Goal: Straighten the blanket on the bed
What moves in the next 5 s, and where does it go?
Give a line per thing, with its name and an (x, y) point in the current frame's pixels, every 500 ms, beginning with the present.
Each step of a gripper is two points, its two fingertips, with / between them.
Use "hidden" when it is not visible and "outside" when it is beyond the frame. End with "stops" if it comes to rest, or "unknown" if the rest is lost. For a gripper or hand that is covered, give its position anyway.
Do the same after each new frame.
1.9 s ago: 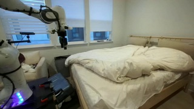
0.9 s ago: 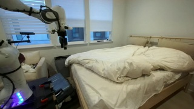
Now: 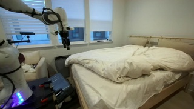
gripper: (69, 50)/(66, 48) (73, 54)/(70, 52) (77, 57)/(73, 56) (82, 58)/(76, 59) (84, 57)/(78, 58) (85, 57)/(79, 59) (90, 60)/(84, 62) (95, 63)/(89, 66) stops

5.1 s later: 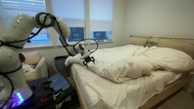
gripper: (94, 64)/(89, 67) (93, 66)/(87, 68) (93, 66)/(87, 68) (93, 66)/(87, 68) (94, 66)/(89, 69) (97, 66)/(92, 70) (97, 67)/(93, 71) (100, 64)/(97, 69) (100, 69)/(98, 72) (99, 71)/(99, 72) (98, 69)/(97, 69)

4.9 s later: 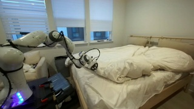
gripper: (98, 69)/(98, 70) (95, 67)/(95, 68) (94, 66)/(93, 67) (93, 66)/(93, 66) (92, 65)/(91, 66) (91, 65)/(90, 65) (90, 65)/(89, 65) (86, 66)/(83, 68) (90, 62)/(84, 65) (96, 62)/(90, 65) (99, 65)/(94, 67)

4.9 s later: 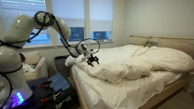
gripper: (99, 64)/(93, 66) (100, 67)/(95, 68) (101, 69)/(97, 68) (104, 69)/(101, 66) (106, 71)/(103, 68) (107, 73)/(104, 70) (106, 73)/(105, 71) (101, 73)/(101, 73) (99, 73)/(99, 73) (95, 72)/(95, 72) (91, 74)/(91, 74)

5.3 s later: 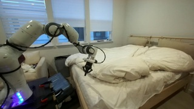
gripper: (85, 76)/(85, 76) (93, 78)/(93, 78) (105, 72)/(105, 72) (107, 65)/(106, 65) (112, 62)/(109, 61) (112, 66)/(109, 65) (113, 71)/(109, 70) (114, 73)/(110, 72) (114, 73)/(112, 73) (113, 76)/(113, 76) (112, 75)/(111, 75)

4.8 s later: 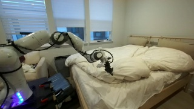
gripper: (112, 75)/(112, 75) (110, 76)/(110, 76) (108, 75)/(107, 75) (108, 75)/(108, 75) (108, 74)/(107, 74) (106, 77)/(103, 77) (107, 75)/(98, 75) (110, 65)/(102, 66) (109, 63)/(104, 63) (111, 63)/(108, 63) (114, 70)/(112, 70)

